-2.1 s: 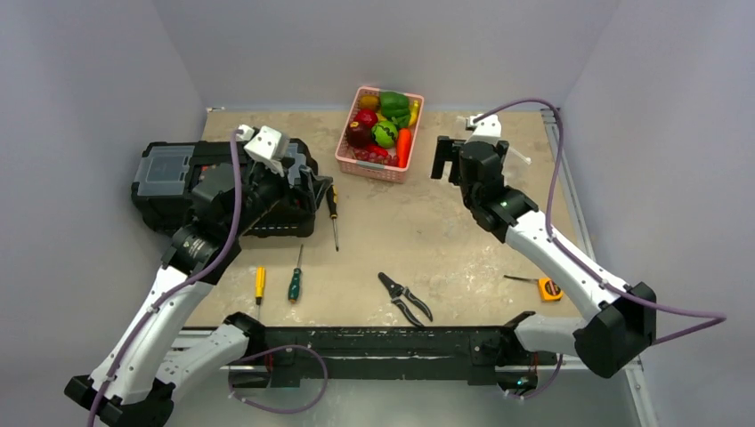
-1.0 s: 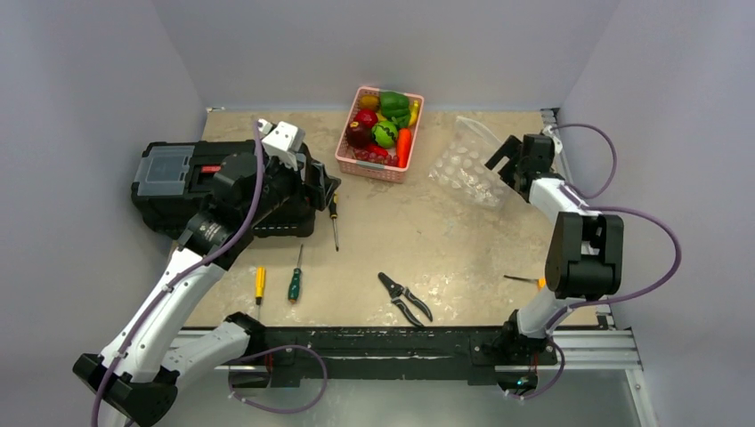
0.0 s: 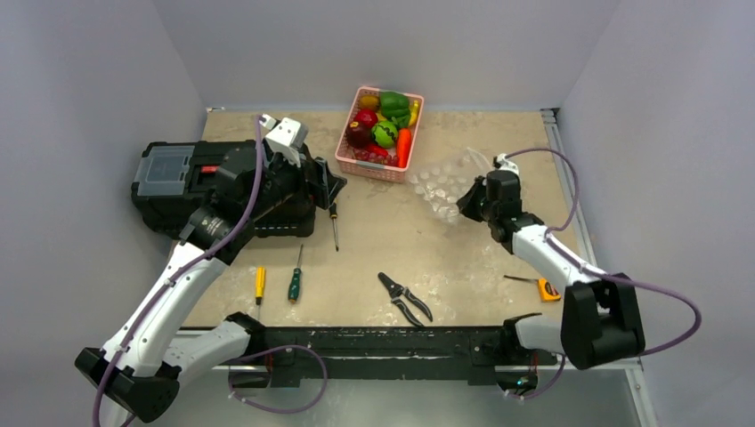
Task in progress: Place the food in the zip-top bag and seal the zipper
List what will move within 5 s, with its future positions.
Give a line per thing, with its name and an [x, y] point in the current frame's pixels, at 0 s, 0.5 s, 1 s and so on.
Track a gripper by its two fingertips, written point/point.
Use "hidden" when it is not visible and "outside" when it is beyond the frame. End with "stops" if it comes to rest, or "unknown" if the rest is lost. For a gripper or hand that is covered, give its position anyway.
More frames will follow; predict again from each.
clear zip-top bag: [455, 186] [393, 217] [393, 219] [395, 221] [392, 221] [375, 224] [366, 222] [357, 225] [350, 226] stops
robot's left gripper: [311, 163]/[345, 179] [316, 168]/[349, 182] [318, 170]/[351, 184] [321, 171]/[353, 185] [326, 173]/[357, 187] [334, 177]/[363, 190] [353, 191]/[374, 201] [358, 195]/[383, 212] [358, 202]/[376, 214] [361, 207]/[362, 207] [362, 207]/[363, 208]
robot's right gripper: [459, 202]/[461, 202] [387, 252]/[400, 250] [398, 218]/[422, 216] [433, 192]/[451, 201] [425, 191]/[430, 194] [404, 200]/[405, 201] [382, 194]/[383, 194] [378, 192]/[379, 193] [370, 191]/[371, 192] [367, 193]/[381, 198] [365, 209]/[394, 214]

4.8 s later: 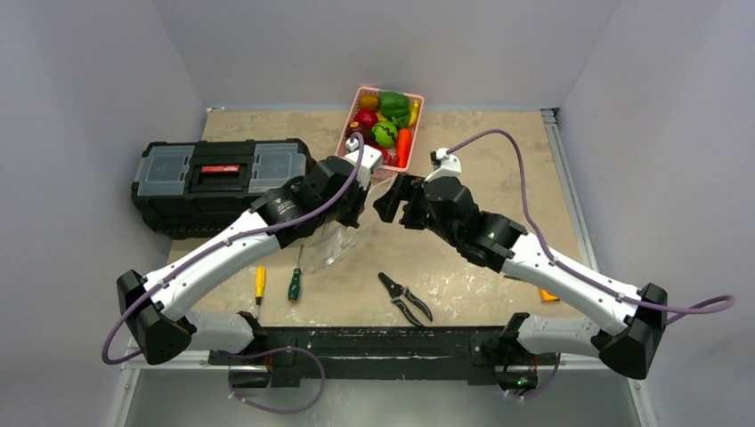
clear zip-top bag: [344, 226] [344, 228] [354, 229] [429, 208] [458, 207] [448, 209] [461, 206] [463, 208] [460, 209] stops
robot's left gripper: [362, 207]/[363, 208] [357, 203]/[358, 203] [353, 201]/[365, 206] [337, 191]/[372, 208] [329, 212]/[364, 220] [335, 188]/[370, 189] [356, 140]/[391, 141] [350, 124]/[383, 123] [344, 128]/[371, 125] stops
robot's right gripper: [375, 202]/[403, 206] [373, 228]/[395, 234] [391, 225]/[393, 225] [476, 186]/[479, 186] [417, 198]/[419, 198] [423, 199]/[425, 199] [446, 190]/[448, 191] [442, 195]/[443, 196] [438, 196]/[440, 196] stops

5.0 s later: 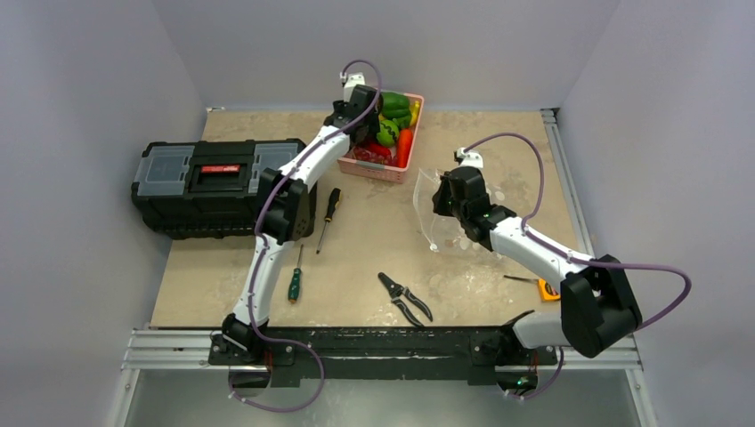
dark maroon fruit: hidden hidden [374, 146] [394, 210] [405, 211] [403, 211] hidden hidden hidden hidden hidden
robot's left gripper: [349, 127]/[369, 124] [352, 127]/[368, 125] [357, 123]/[374, 122] [390, 204]/[403, 203] [393, 195]/[406, 193] [391, 191]/[405, 188] [391, 204]/[405, 200] [385, 203]/[408, 199] [364, 196]/[395, 194] [362, 168]/[394, 167] [368, 129]/[398, 127]
robot's right gripper: [434, 197]/[436, 197] [434, 198]/[436, 198] [435, 199]/[437, 199] [421, 197]/[423, 197] [421, 198]/[422, 198] [418, 201]/[420, 201] [415, 201]/[416, 200] [412, 202]/[414, 202] [419, 200]/[421, 199] [454, 188]/[456, 188] [450, 192]/[452, 193]

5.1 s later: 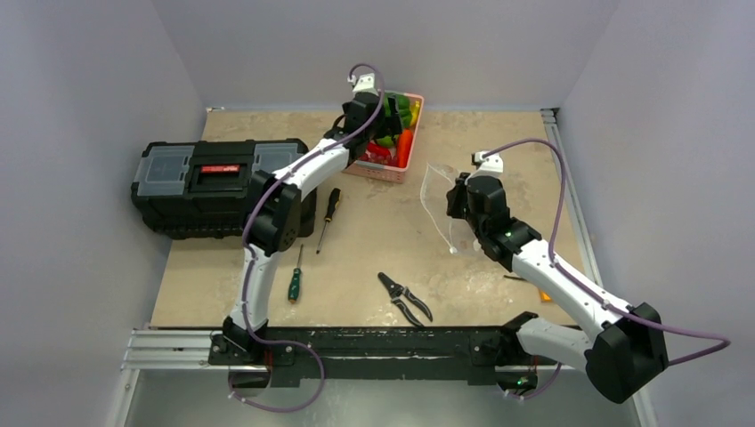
pink plastic basket: [380, 133] [380, 133] [380, 133] [380, 142] [381, 158] stops
small striped toy watermelon: [386, 133] [386, 134] [386, 134] [385, 149] [387, 165] [396, 163] [411, 195] [420, 219] [425, 219] [441, 233] [468, 238]
green bell pepper: [394, 104] [394, 104] [394, 104] [395, 113] [395, 127] stops
orange toy carrot: [403, 147] [403, 147] [403, 147] [403, 157] [403, 174] stops
brownish orange fruit: hidden [369, 103] [369, 103] [370, 111] [368, 124] hidden [368, 127] stops
yellow toy banana: [407, 116] [407, 116] [407, 116] [406, 124] [403, 139] stops
green leafy vegetable: [399, 119] [399, 119] [399, 119] [400, 129] [400, 143] stops
red chili pepper: [374, 149] [374, 149] [374, 149] [373, 160] [371, 177] [369, 179] hidden hidden hidden hidden hidden
red grape bunch: [372, 157] [372, 157] [372, 157] [372, 167] [371, 184] [369, 188] hidden hidden hidden hidden hidden
robot's left gripper: [369, 125]/[399, 121] [372, 131]/[396, 118] [374, 140]/[390, 126] [375, 159]/[389, 144] [376, 178]/[392, 167] [379, 165]/[399, 159] [393, 202]/[409, 201] [402, 223]/[418, 220] [411, 219]/[427, 216] [408, 226]/[432, 222] [393, 215]/[419, 216]
robot's right gripper: [449, 193]/[451, 193] [447, 196]/[449, 196] [447, 195]/[448, 196] [446, 197]/[448, 197] [446, 196]/[448, 196] [446, 196]/[448, 197] [438, 200]/[440, 200] [434, 196]/[436, 196] stops

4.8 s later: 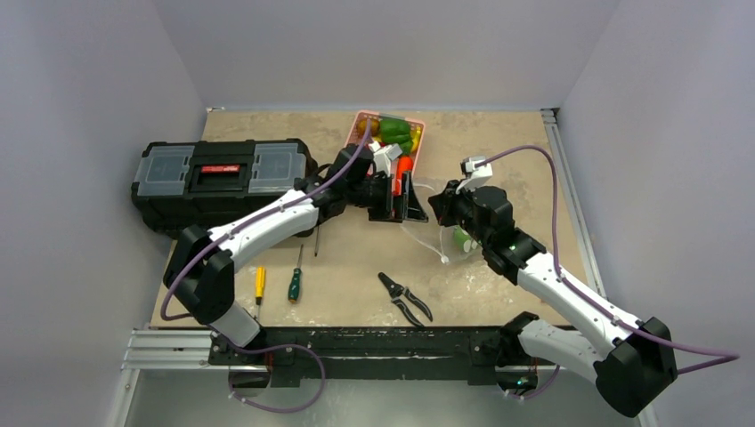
round bright red fruit: [379, 155] [379, 155] [379, 155] [380, 155] [383, 157] [383, 158] [382, 157] [390, 167] [422, 202] [426, 216] [436, 227]
robot's left gripper: [402, 219]/[426, 219] [362, 191]/[393, 189] [360, 161]/[392, 159] [362, 152]/[388, 140] [370, 156]/[387, 145] [371, 165]/[394, 155] [373, 162]/[392, 156] [376, 173]/[395, 170] [407, 205]/[422, 209] [413, 221]/[429, 221] [416, 212]/[436, 212]
robot's right gripper: [430, 198]/[431, 198] [445, 196]/[446, 196] stops

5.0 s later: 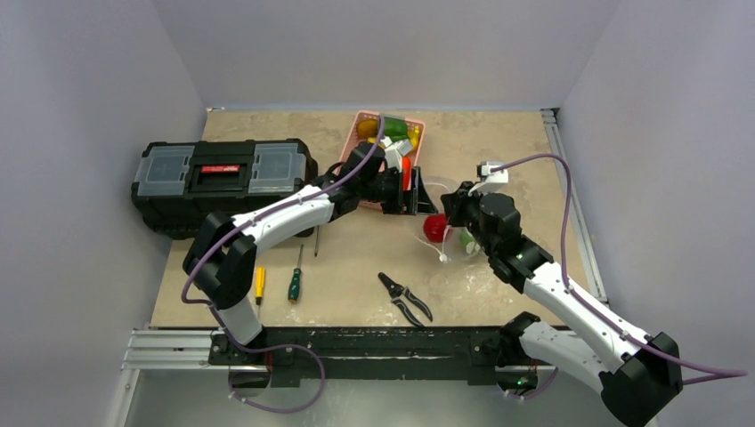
round bright red fruit: [436, 228] [453, 232] stops
green bell pepper: [393, 130] [393, 130] [393, 130] [393, 130] [393, 130] [393, 130] [394, 131] [393, 132] [395, 140] [408, 193] [428, 225]
robot's left gripper: [416, 212]/[436, 212] [405, 202]/[428, 206] [365, 168]/[397, 170] [365, 147]/[394, 137] [382, 145]/[402, 124] [382, 145]/[395, 121] [385, 142]/[393, 119] [380, 146]/[387, 128] [380, 139]/[395, 127] [390, 193]/[409, 197] [412, 215]/[431, 222]

